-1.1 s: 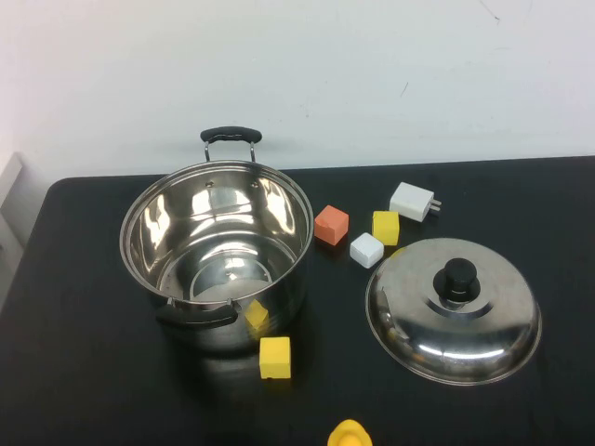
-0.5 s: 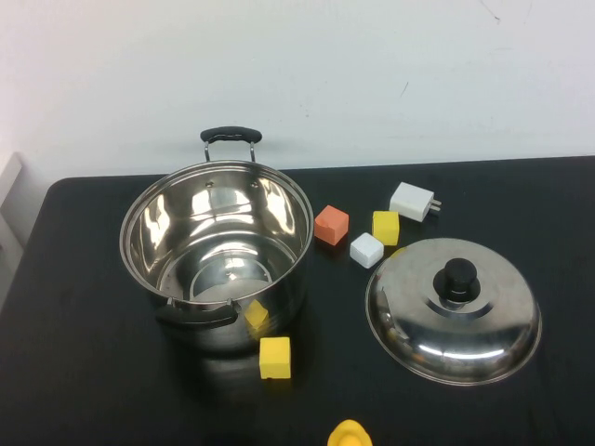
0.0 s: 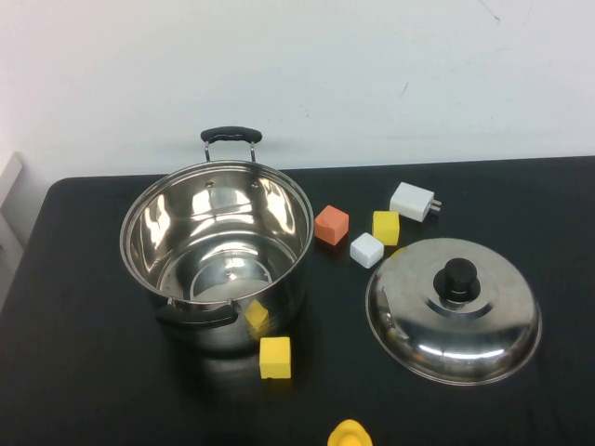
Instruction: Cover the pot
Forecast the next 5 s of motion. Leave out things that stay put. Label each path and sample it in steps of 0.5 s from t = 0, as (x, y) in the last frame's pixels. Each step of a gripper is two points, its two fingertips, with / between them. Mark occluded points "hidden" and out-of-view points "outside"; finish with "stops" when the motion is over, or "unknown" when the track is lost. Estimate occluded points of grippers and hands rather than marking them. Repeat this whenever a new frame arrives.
steel lid with black knob: (453, 310) (453, 310) (453, 310) (453, 310) (453, 310) (453, 308) (456, 282) (402, 256) (308, 242) (215, 228) (214, 229)
robot's right gripper: outside outside outside (576, 189)/outside (438, 255)/(470, 232) (437, 279)/(468, 261) (443, 283)/(465, 271) (440, 108)/(468, 91) (218, 134)/(244, 115) (190, 183)/(215, 167) (187, 190)/(211, 172)

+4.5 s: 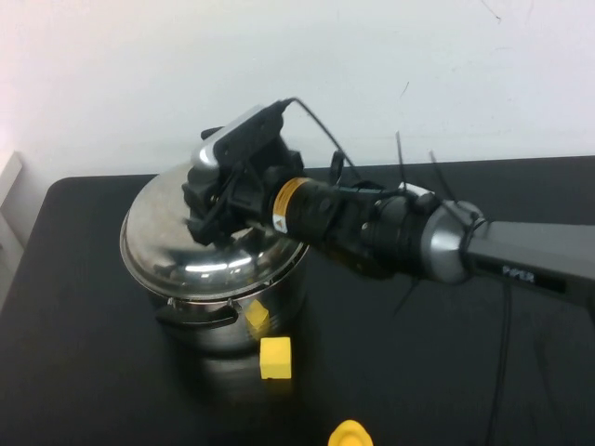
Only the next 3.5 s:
robot's right gripper: (190, 183)/(215, 167) (187, 190)/(211, 172) (185, 189)/(214, 169) (187, 99)/(210, 83) (350, 116)/(351, 116) (543, 295)/(543, 295) outside outside

